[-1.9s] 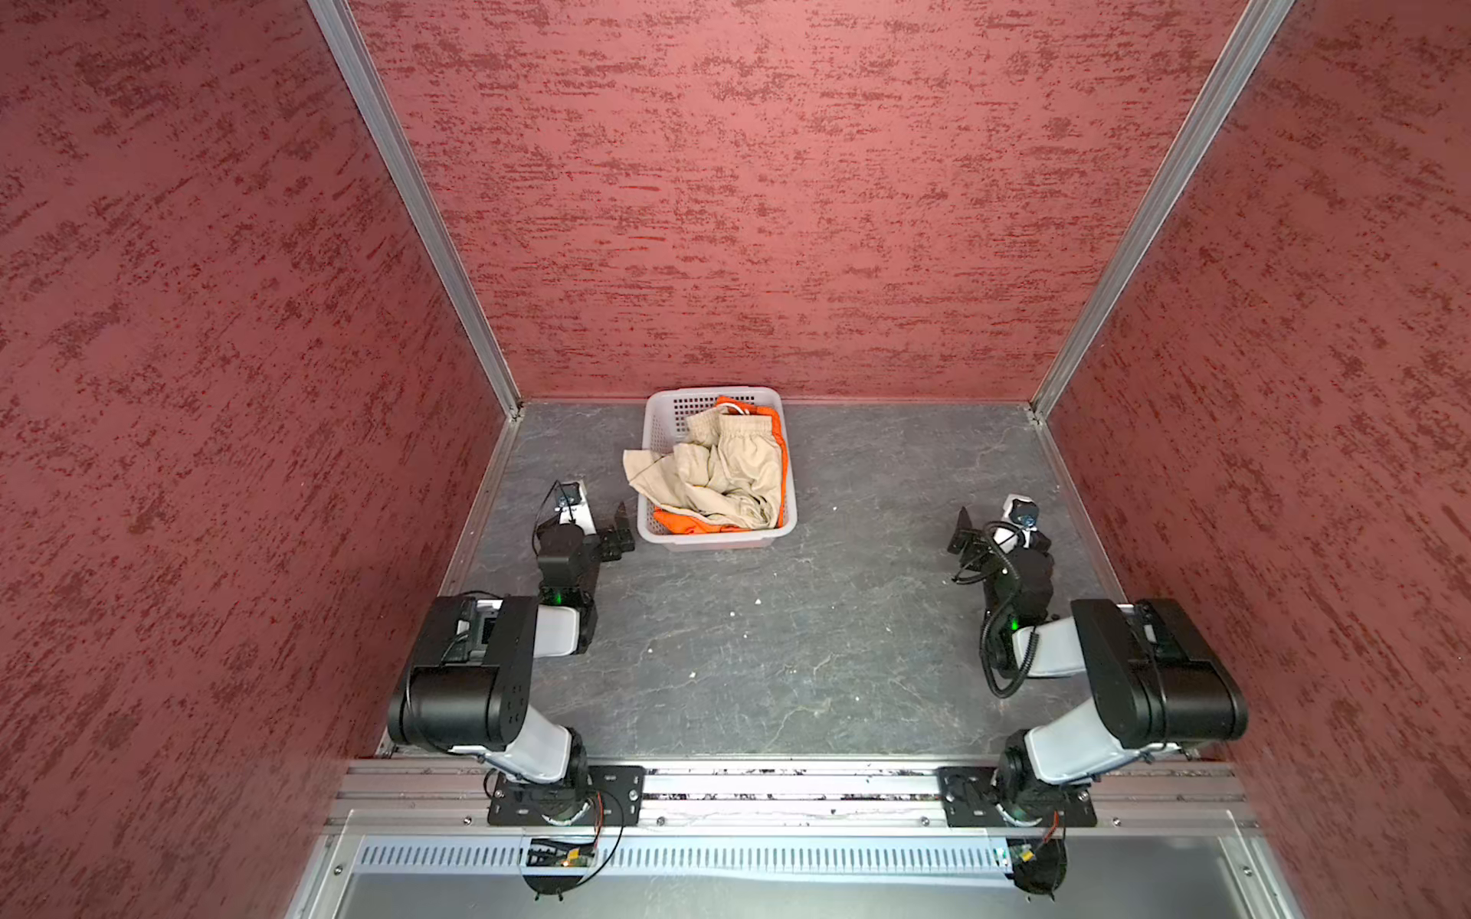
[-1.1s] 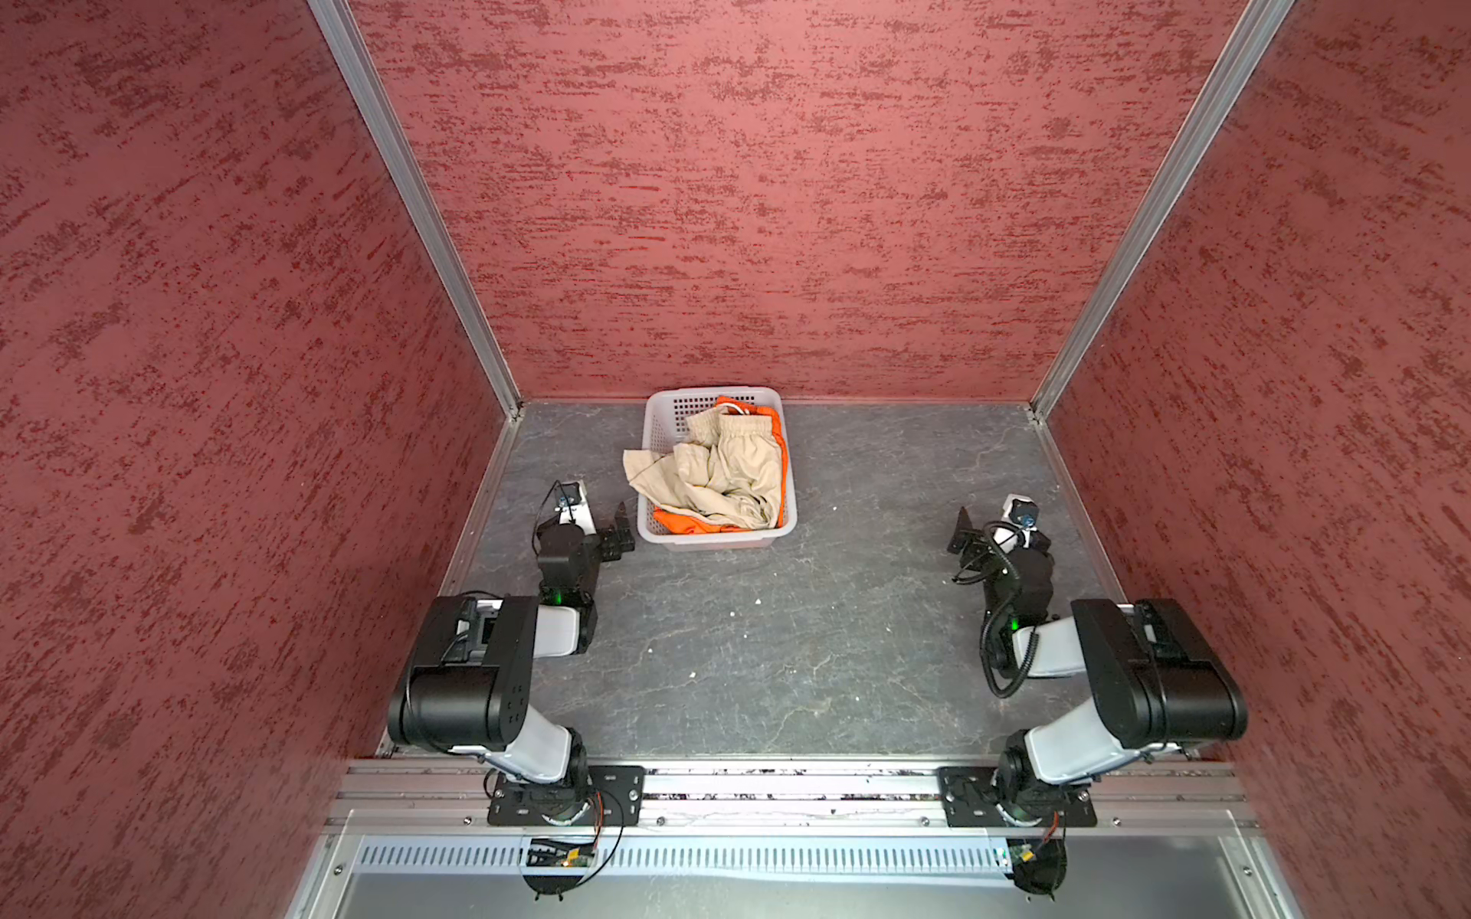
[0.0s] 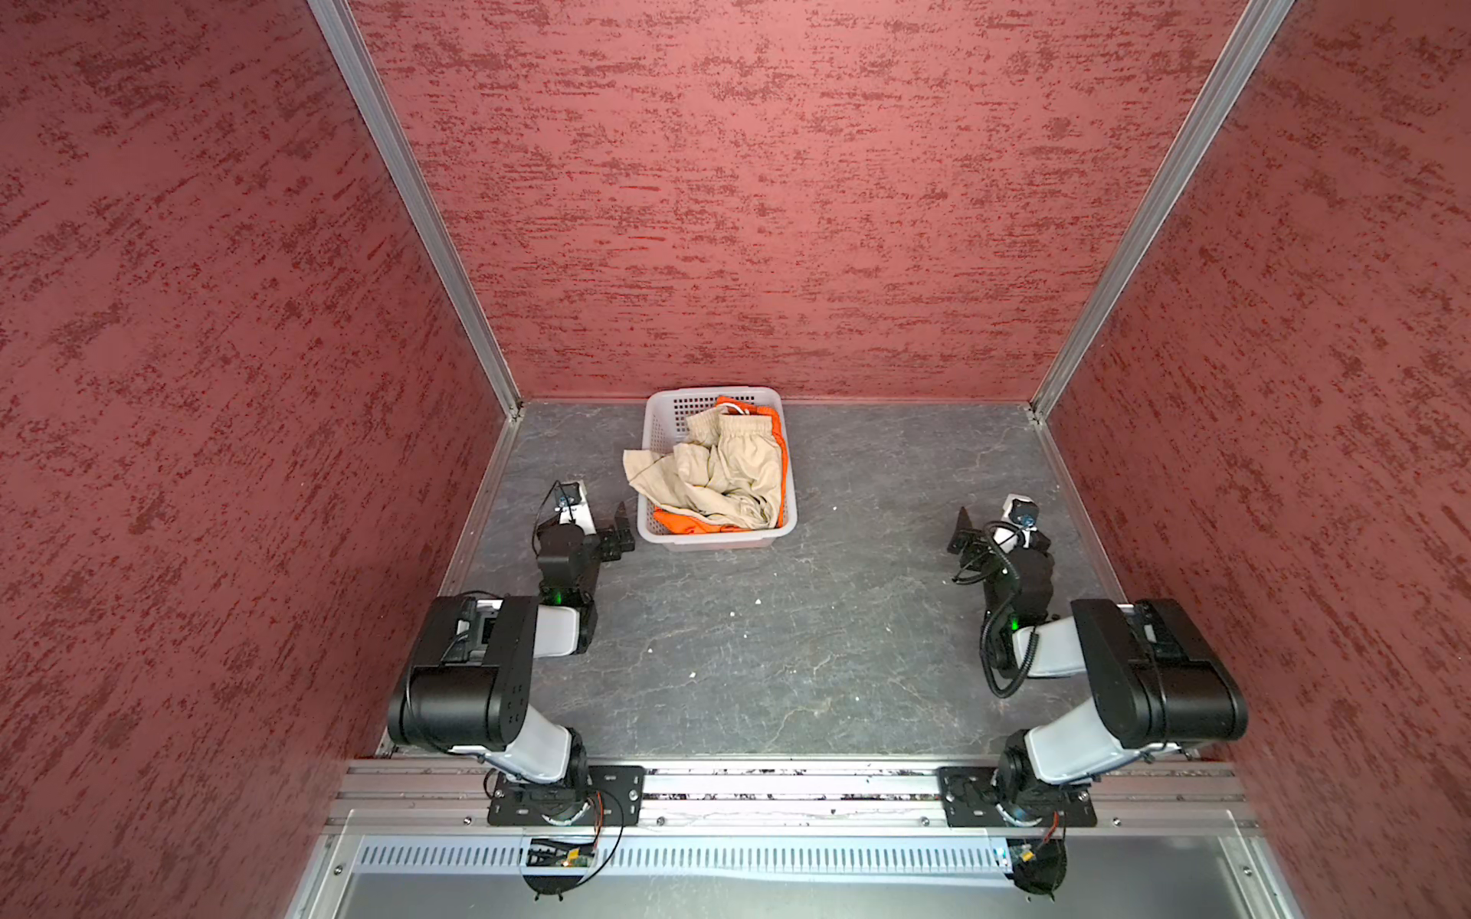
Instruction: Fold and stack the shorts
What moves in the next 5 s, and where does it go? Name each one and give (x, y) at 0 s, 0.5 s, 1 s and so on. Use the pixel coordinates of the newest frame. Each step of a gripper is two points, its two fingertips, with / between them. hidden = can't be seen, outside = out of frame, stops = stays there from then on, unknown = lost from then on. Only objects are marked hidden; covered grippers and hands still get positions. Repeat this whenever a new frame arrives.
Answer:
beige drawstring shorts: (713, 471) (713, 471) (713, 471) (713, 471) (713, 471) (716, 471) (715, 471) (693, 465) (684, 462) (677, 462) (612, 479)
white plastic basket: (717, 466) (717, 466) (717, 466) (717, 466) (717, 466) (717, 466) (717, 466) (690, 457) (679, 451) (678, 450) (616, 468)
orange shorts: (724, 473) (724, 473) (724, 473) (724, 473) (724, 473) (724, 473) (724, 473) (695, 464) (684, 458) (683, 457) (621, 474)
robot's left gripper: (569, 512)/(622, 505) (569, 512)/(622, 505) (568, 512)/(621, 505) (543, 471)/(601, 457) (663, 464)/(710, 452) (727, 467)/(768, 457) (718, 445)/(725, 444) (657, 444)/(690, 436) (660, 445)/(701, 437) (680, 449)/(682, 449) (593, 492)/(594, 491)
robot's right gripper: (965, 510)/(1021, 521) (965, 510)/(1021, 521) (964, 510)/(1020, 521) (960, 422)/(1015, 432) (835, 489)/(878, 497) (815, 506)/(855, 518) (764, 505)/(803, 514) (704, 506)/(741, 507) (700, 503)/(740, 497) (740, 526)/(784, 520) (755, 534)/(799, 530)

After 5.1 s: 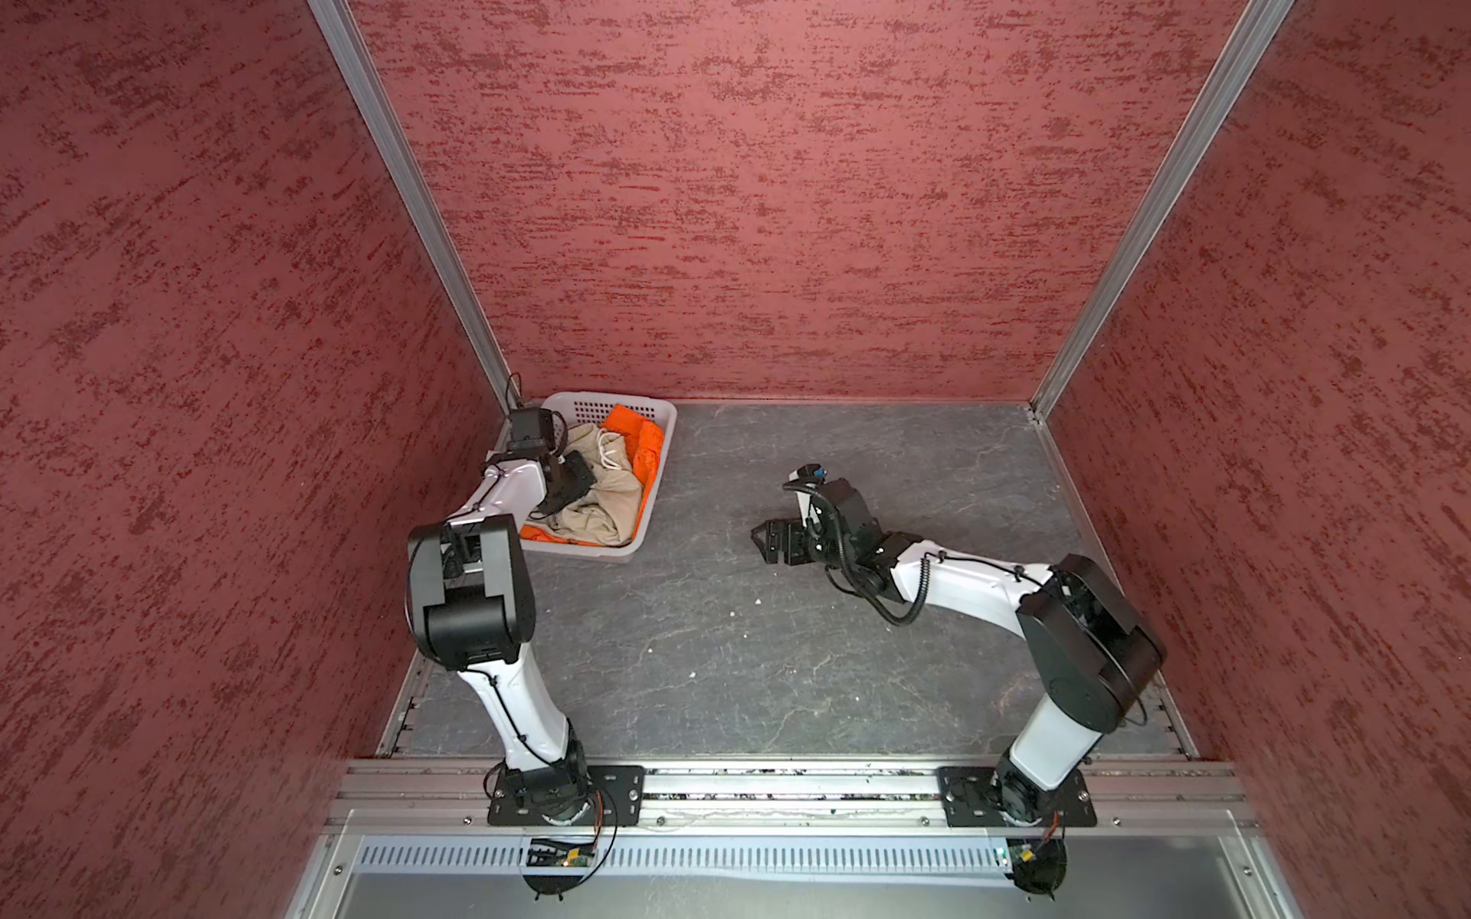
beige drawstring shorts: (591, 485) (634, 421) (733, 443) (768, 567) (768, 567) (772, 564) (791, 546) (806, 533) (809, 531) (816, 498) (818, 486)
robot's left gripper: (583, 487)/(584, 486) (629, 354)/(630, 353) (714, 363)/(738, 371) (705, 483)/(753, 486) (706, 558)/(752, 551) (694, 568)/(742, 555) (681, 565)/(729, 549) (697, 577)/(741, 565) (718, 542)/(738, 539) (658, 463)/(659, 462) (613, 419)/(614, 419)
robot's right gripper: (754, 533)/(798, 529) (793, 453)/(838, 453) (873, 425)/(921, 432) (855, 489)/(903, 491) (830, 540)/(868, 552) (830, 523)/(834, 524) (874, 468)/(874, 468) (875, 502)/(875, 502) (878, 505)/(879, 505) (934, 446)/(934, 447) (968, 396)/(969, 397)

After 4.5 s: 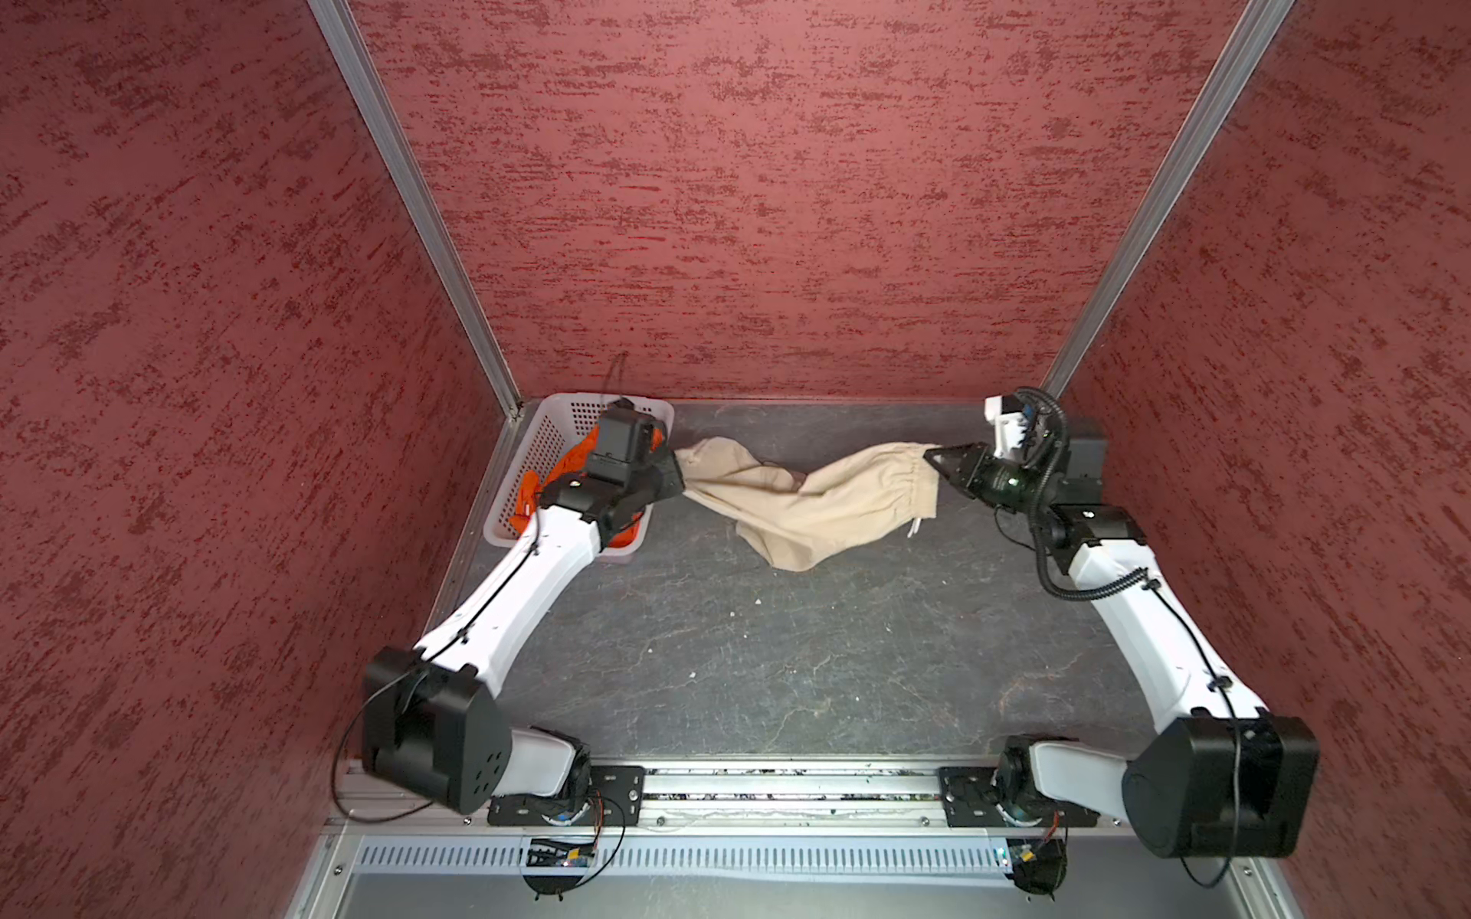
beige drawstring shorts: (816, 499) (818, 487) (821, 476) (823, 464) (828, 495) (833, 532) (829, 551) (827, 558) (818, 540) (800, 492) (809, 466)
robot's left gripper: (668, 473)/(668, 473) (611, 419)/(612, 419) (642, 337)/(643, 337) (650, 440)/(651, 440) (685, 542)/(685, 542) (684, 575)/(685, 575) (684, 618)/(685, 618) (684, 617)/(685, 617) (681, 604)/(681, 604) (646, 484)/(646, 484) (558, 382)/(559, 382)
robot's right gripper: (925, 455)/(925, 455) (969, 396)/(969, 396) (954, 311)/(954, 312) (966, 443)/(966, 444) (954, 525)/(954, 525) (944, 589)/(954, 604) (942, 626)/(966, 651) (910, 667)/(924, 681) (921, 636)/(921, 636) (960, 493)/(960, 493) (1026, 398)/(1026, 398)

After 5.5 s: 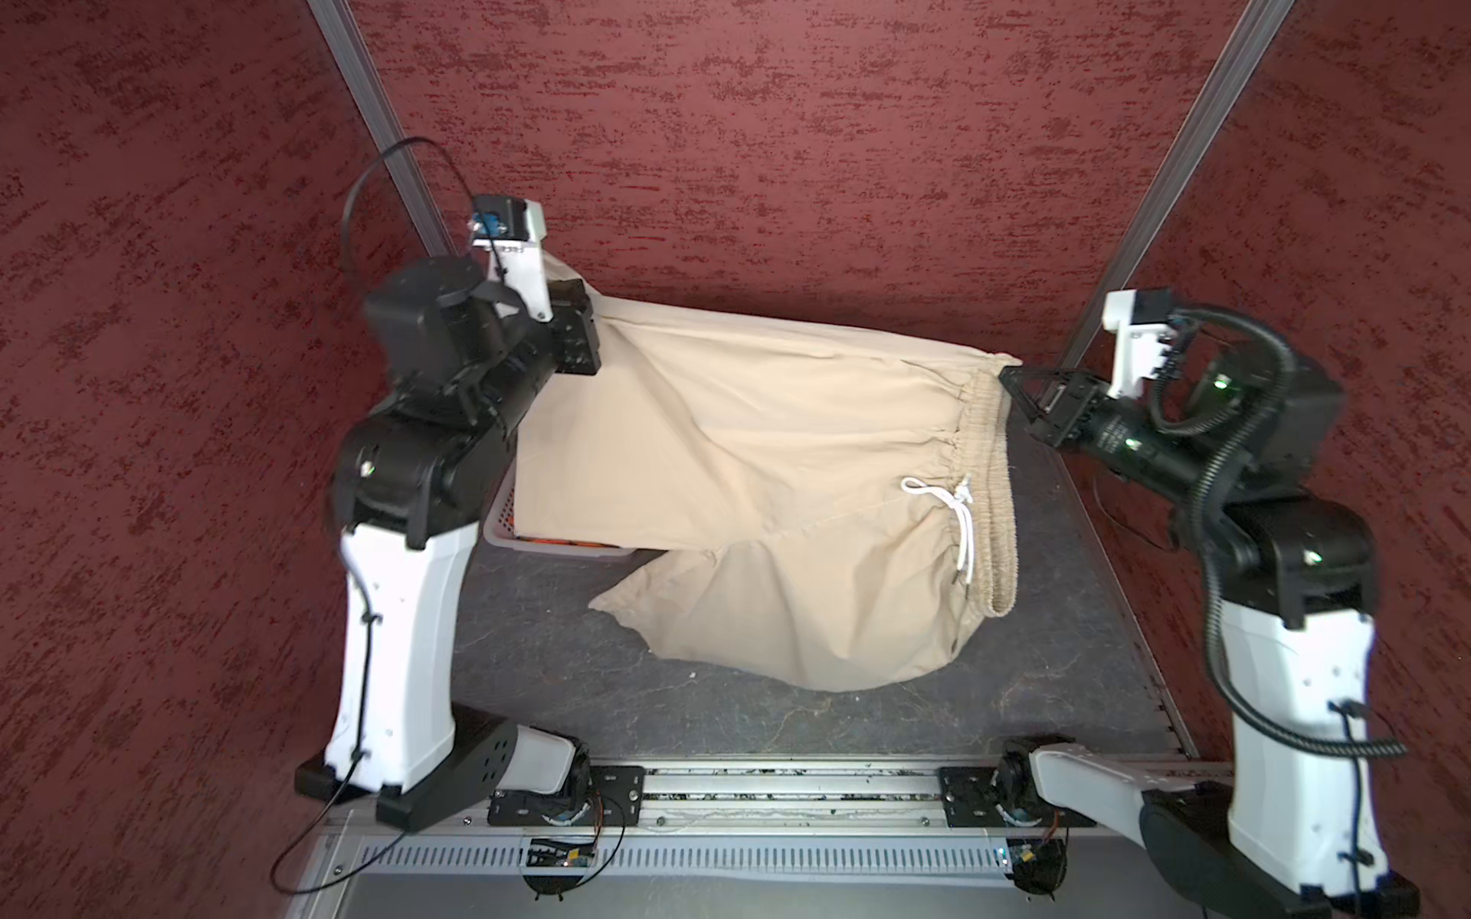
beige drawstring shorts: (788, 485) (832, 535) (845, 537) (846, 535) (846, 536) (844, 541) (835, 545) (821, 581) (813, 608) (812, 615) (812, 622)
robot's left gripper: (581, 287)/(582, 287) (735, 381)/(735, 381) (733, 406)/(760, 406) (763, 573)/(772, 573) (723, 642)/(730, 641) (722, 631)/(733, 629) (749, 632)/(757, 632) (720, 674)/(728, 674) (681, 695)/(705, 691) (687, 576)/(711, 568) (712, 529)/(735, 520)
robot's right gripper: (1005, 370)/(1006, 370) (957, 466)/(958, 467) (972, 443)/(994, 457) (916, 573)/(924, 578) (900, 629)/(908, 635) (886, 608)/(903, 619) (886, 590)/(905, 596) (857, 633)/(876, 639) (869, 663)/(893, 675) (911, 587)/(931, 608) (923, 581)/(944, 603)

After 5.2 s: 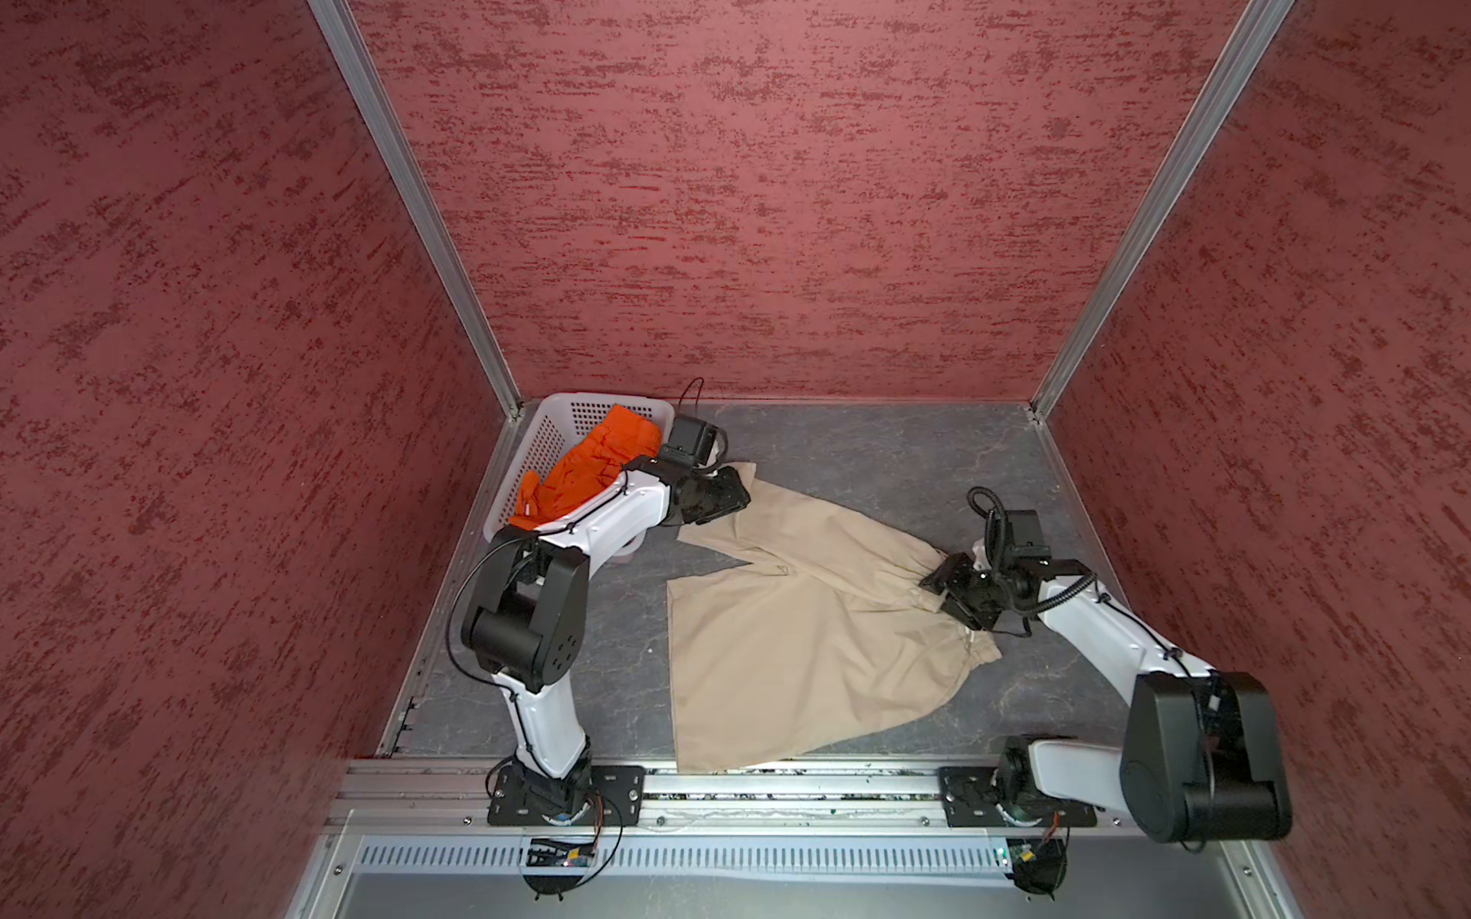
beige drawstring shorts: (811, 625) (811, 625) (815, 611) (821, 592) (829, 579) (832, 574) (827, 586) (818, 607) stops
robot's left gripper: (727, 508)/(749, 500) (737, 505)/(755, 499) (738, 487)/(739, 486) (729, 431)/(731, 431) (735, 444)/(748, 435) (756, 498)/(761, 496) (739, 519)/(742, 518) (713, 541)/(721, 539) (743, 611)/(749, 611) (725, 646)/(730, 646) (728, 644)/(730, 644)
robot's right gripper: (920, 584)/(941, 606) (928, 588)/(931, 590) (935, 542)/(935, 542) (956, 486)/(956, 486) (972, 450)/(976, 472) (923, 467)/(933, 476) (894, 581)/(901, 588) (881, 618)/(896, 632) (927, 514)/(952, 532) (931, 505)/(954, 520) (969, 505)/(971, 508)

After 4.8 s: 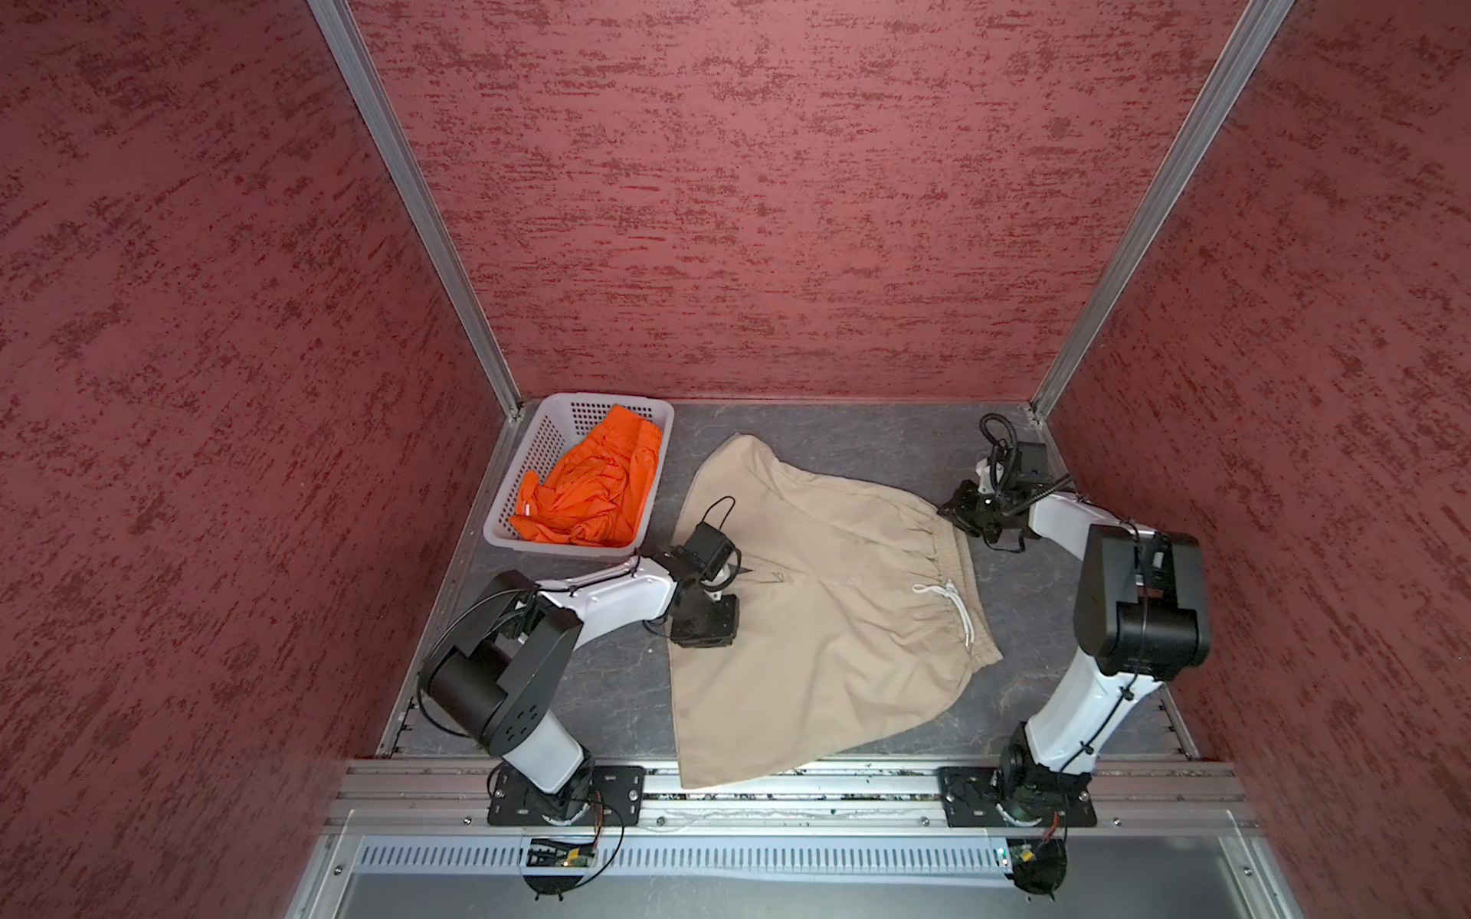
beige drawstring shorts: (818, 611) (827, 597) (825, 595) (822, 586) (819, 576) (816, 567) stops
robot's left gripper: (728, 644)/(731, 644) (729, 644)/(733, 644) (732, 575)/(745, 572) (746, 521)/(754, 519) (732, 499)/(739, 497) (727, 493)/(739, 490) (717, 602)/(726, 600) (715, 566)/(727, 563) (710, 564)/(729, 558) (702, 603)/(721, 596) (691, 629)/(711, 616)
robot's right gripper: (940, 510)/(946, 515) (971, 507)/(977, 520) (974, 472)/(988, 488) (871, 535)/(887, 547) (886, 507)/(903, 522) (890, 478)/(907, 491) (855, 556)/(872, 567) (865, 559)/(884, 573) (964, 555)/(988, 581) (954, 618)/(977, 650) (959, 627)/(962, 631)

